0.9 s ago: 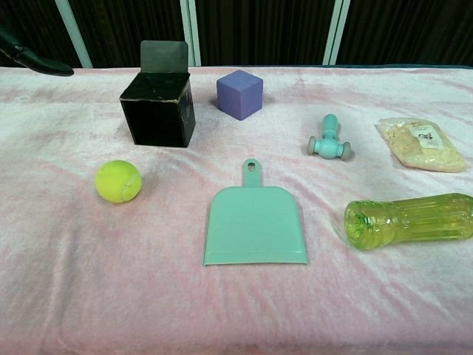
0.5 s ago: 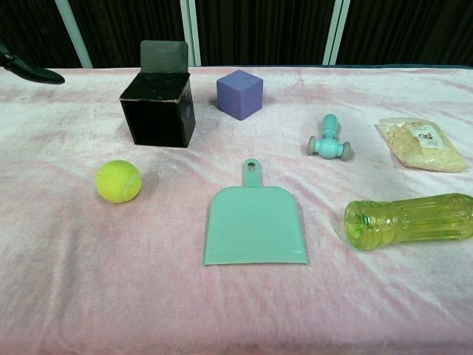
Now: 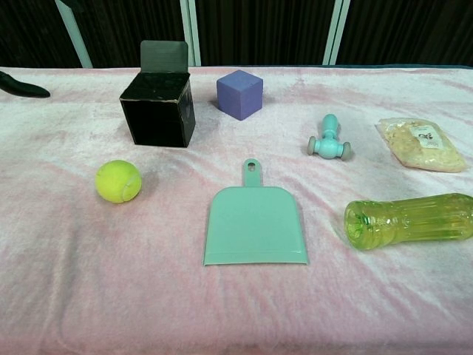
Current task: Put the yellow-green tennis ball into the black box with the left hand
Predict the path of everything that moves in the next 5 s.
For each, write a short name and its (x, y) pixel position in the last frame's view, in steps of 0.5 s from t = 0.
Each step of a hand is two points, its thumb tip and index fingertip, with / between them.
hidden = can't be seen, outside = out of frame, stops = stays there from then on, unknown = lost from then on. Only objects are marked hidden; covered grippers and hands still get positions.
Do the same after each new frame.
yellow-green tennis ball: (118, 181) (118, 181) (118, 181) (118, 181) (118, 181) (118, 181) (119, 181) (121, 175) (125, 157) (143, 138) (155, 124)
left robot hand: (48, 94)/(77, 7) outside outside outside (69, 184)/(78, 187) (87, 214)/(93, 217) (97, 222)/(101, 226) (102, 220)/(106, 223) (119, 196)/(124, 199) (139, 176)/(143, 180) (156, 162)/(160, 165)

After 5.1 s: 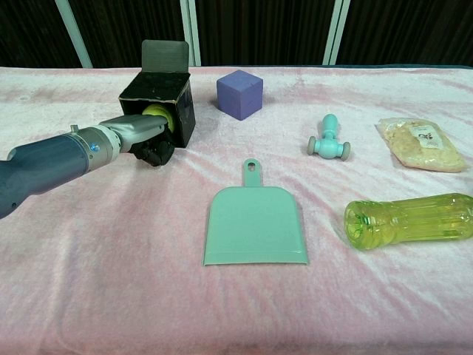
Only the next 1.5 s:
left robot hand: (160, 160)/(163, 163) (162, 158)/(166, 161) (145, 167)/(151, 167) (99, 168)/(115, 158)

